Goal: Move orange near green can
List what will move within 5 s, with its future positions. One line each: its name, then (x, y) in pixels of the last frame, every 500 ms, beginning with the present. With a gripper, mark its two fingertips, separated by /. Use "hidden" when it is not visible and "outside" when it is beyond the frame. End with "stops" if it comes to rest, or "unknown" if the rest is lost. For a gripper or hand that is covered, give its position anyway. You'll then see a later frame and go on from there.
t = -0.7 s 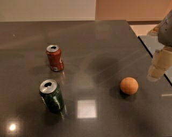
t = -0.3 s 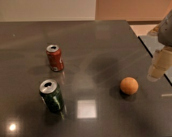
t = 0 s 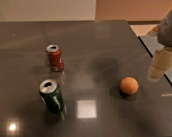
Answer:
orange: (129, 86) (129, 86) (129, 86) (129, 86) (129, 86) (129, 86) (129, 86) (129, 86) (129, 86) (126, 84) (119, 82)
robot gripper: (147, 35)/(151, 80) (142, 42)/(149, 87) (137, 49)/(146, 94) (134, 56)/(143, 101) (130, 63)/(141, 107) (128, 64)/(139, 108) (127, 68)/(135, 103) (126, 74)/(131, 96) (125, 77)/(129, 94) (123, 75)/(126, 92) (115, 72)/(119, 91)

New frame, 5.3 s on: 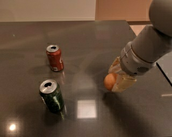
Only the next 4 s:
orange: (113, 82) (104, 85) (95, 88) (88, 89) (82, 90) (79, 91) (77, 93) (76, 92) (76, 92)
robot gripper: (109, 72)/(113, 90) (100, 74)/(105, 93) (91, 77)/(96, 96) (84, 78)/(89, 97) (77, 79)/(83, 98) (73, 81)/(80, 100) (72, 82)/(78, 101) (71, 79)/(80, 104) (69, 68)/(87, 115)

